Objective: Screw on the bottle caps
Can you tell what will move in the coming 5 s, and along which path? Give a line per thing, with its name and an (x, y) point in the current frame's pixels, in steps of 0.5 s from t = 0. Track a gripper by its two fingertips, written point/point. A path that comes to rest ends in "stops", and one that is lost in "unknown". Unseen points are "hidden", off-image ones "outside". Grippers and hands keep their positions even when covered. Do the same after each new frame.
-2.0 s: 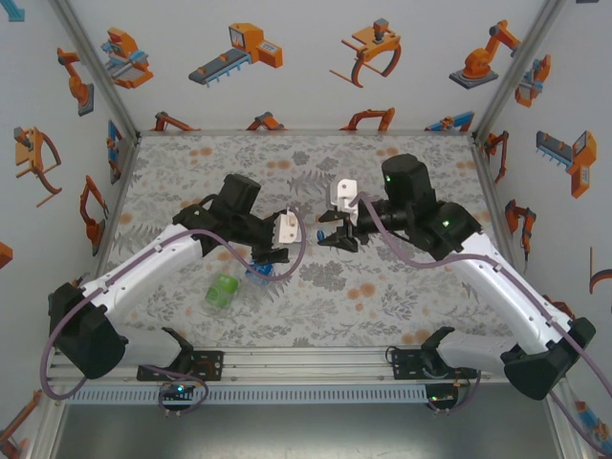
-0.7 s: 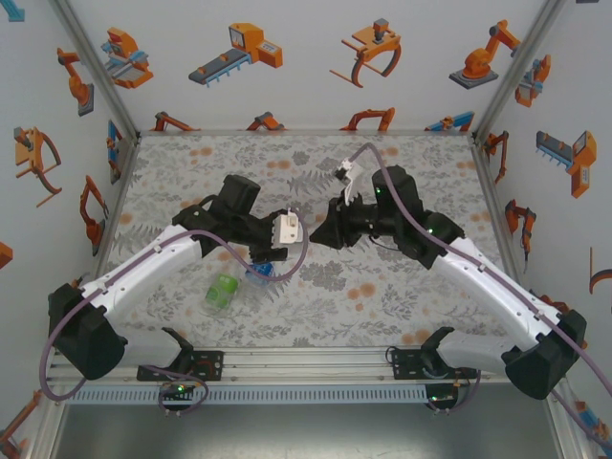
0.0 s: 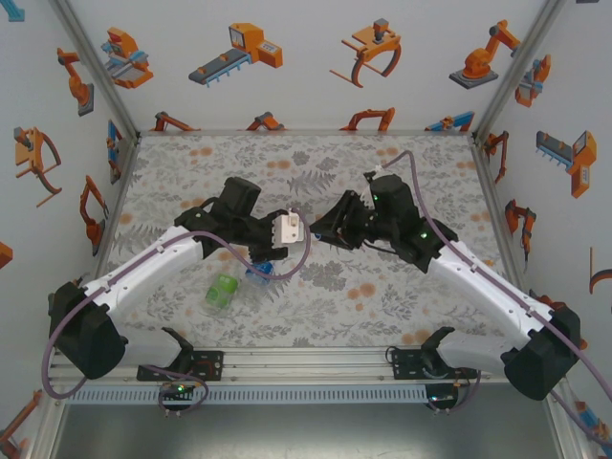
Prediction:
robot's right gripper: (319, 212)/(326, 220) (318, 217)/(326, 207) (317, 238)/(318, 221) (312, 241)/(312, 223) (312, 241)/(312, 227) (310, 230)/(315, 221) (317, 215)/(323, 222) (315, 207)/(325, 211) (314, 226)/(321, 210) (314, 246)/(315, 227) (313, 242)/(313, 226)

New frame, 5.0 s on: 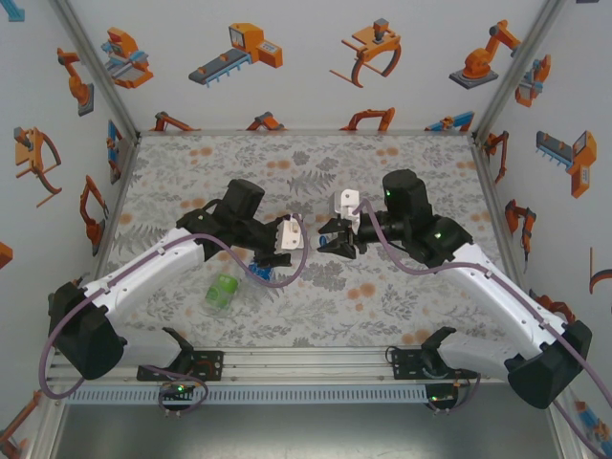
robot's right gripper: (313, 242)/(313, 226) (312, 242)/(313, 228) (316, 218)/(323, 217) (321, 213)/(328, 220) (321, 207)/(332, 201) (319, 242)/(320, 220) (315, 246)/(315, 230) (312, 244)/(312, 232) (313, 226)/(319, 223) (321, 221)/(327, 225) (322, 217)/(328, 224)

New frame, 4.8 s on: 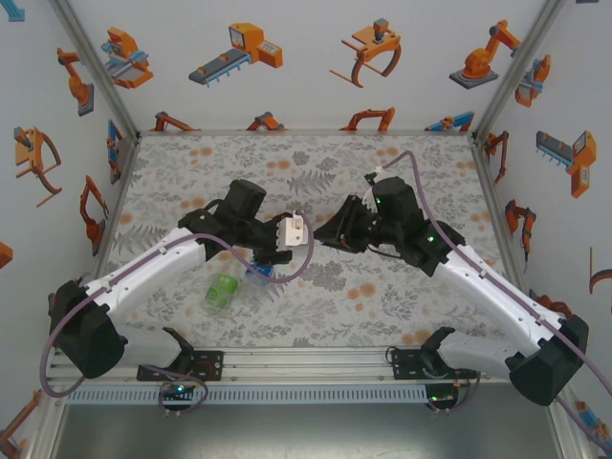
clear unlabelled bottle: (291, 240) (291, 237) (293, 235) (294, 234) (295, 231) (326, 212) (361, 192) (370, 188) stops
white and blue cap: (320, 239) (320, 234) (321, 232) (321, 230) (324, 223) (345, 199) (369, 174) (374, 171) (376, 170) hidden hidden
robot's left gripper: (301, 239)/(301, 258) (300, 233)/(300, 253) (300, 232)/(300, 251) (301, 231)/(302, 250) (302, 217)/(305, 252) (284, 194)/(299, 228) (256, 192)/(285, 207) (253, 197)/(281, 200) (252, 200)/(279, 202) (246, 216)/(277, 219) (253, 251)/(281, 258)
robot's right gripper: (322, 219)/(328, 224) (322, 214)/(328, 221) (316, 211)/(325, 219) (315, 212)/(322, 218) (320, 206)/(328, 211) (347, 179)/(358, 181) (362, 160)/(372, 159) (367, 162)/(377, 160) (365, 162)/(379, 160) (366, 156)/(384, 154) (369, 170)/(387, 170)

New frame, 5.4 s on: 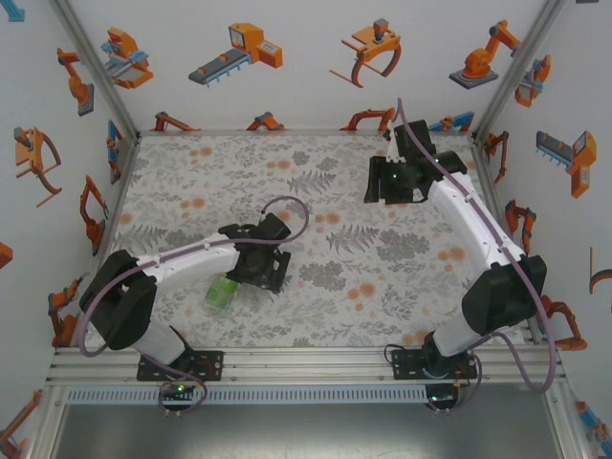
blue-labelled bottle: (257, 274) hidden hidden hidden hidden (242, 184) (246, 195) stops
white and blue cap: (310, 218) (310, 218) (310, 218) (310, 218) (310, 218) (310, 218) (310, 218) (310, 218) (310, 218) (318, 227) (332, 255)
robot's left gripper: (253, 267)/(279, 274) (254, 277)/(276, 282) (256, 276)/(274, 280) (258, 269)/(276, 274) (253, 216)/(271, 223) (235, 181)/(252, 191) (239, 191)/(254, 202) stops
robot's right gripper: (368, 183)/(385, 185) (365, 190)/(381, 192) (365, 189)/(380, 191) (363, 188)/(376, 190) (335, 202)/(348, 202) (315, 209)/(329, 207) (301, 200)/(315, 197) (298, 206)/(311, 203) (299, 209)/(310, 206) (306, 216)/(315, 213) (324, 241)/(333, 238)

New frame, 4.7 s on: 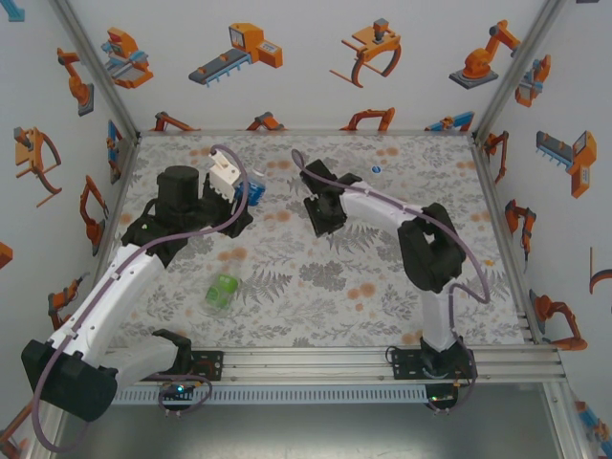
white and blue cap: (323, 232) (338, 271) (338, 269) (338, 269) (338, 269) (334, 271) (329, 264) (341, 266) (321, 260) (311, 261) (311, 256)
robot's right gripper: (314, 222)/(323, 219) (328, 259)/(338, 256) (327, 256)/(339, 253) (325, 254)/(337, 252) (325, 257)/(337, 254) (324, 257)/(329, 256) (325, 247)/(335, 249) (336, 249)/(344, 250) (310, 243)/(316, 245) (313, 246)/(323, 249) (317, 237)/(329, 235)

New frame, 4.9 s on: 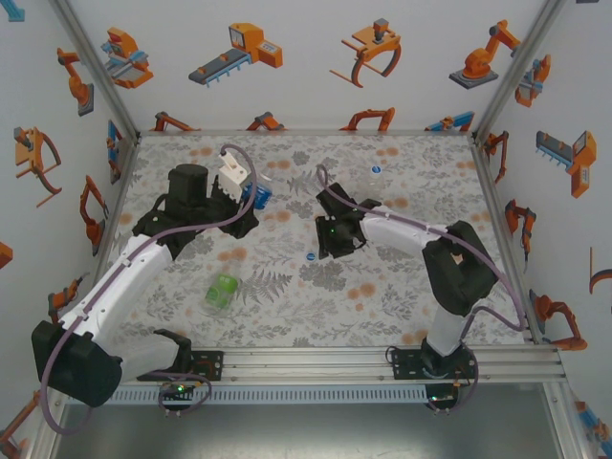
blue-labelled bottle: (253, 198) (253, 198) (252, 197) (251, 196) (251, 196) (251, 196) (253, 197) (259, 203) (275, 220) (284, 230) (286, 242)
white and blue cap: (311, 256) (311, 256) (311, 256) (311, 256) (311, 256) (311, 256) hidden hidden hidden (323, 231) (318, 235)
robot's left gripper: (248, 195)/(262, 207) (248, 195)/(262, 207) (246, 194)/(261, 206) (246, 194)/(261, 206) (246, 194)/(261, 206) (246, 194)/(261, 206) (246, 194)/(261, 206) (254, 199)/(266, 212) (276, 214)/(280, 234) (284, 221)/(285, 244) (287, 234)/(285, 256)
robot's right gripper: (320, 242)/(332, 242) (311, 230)/(340, 224) (306, 240)/(326, 234) (295, 242)/(309, 238) (298, 243)/(311, 240) (299, 245)/(310, 242) (300, 246)/(310, 243) (314, 226)/(324, 224) (320, 213)/(328, 205) (313, 235)/(315, 220) (308, 241)/(309, 226)

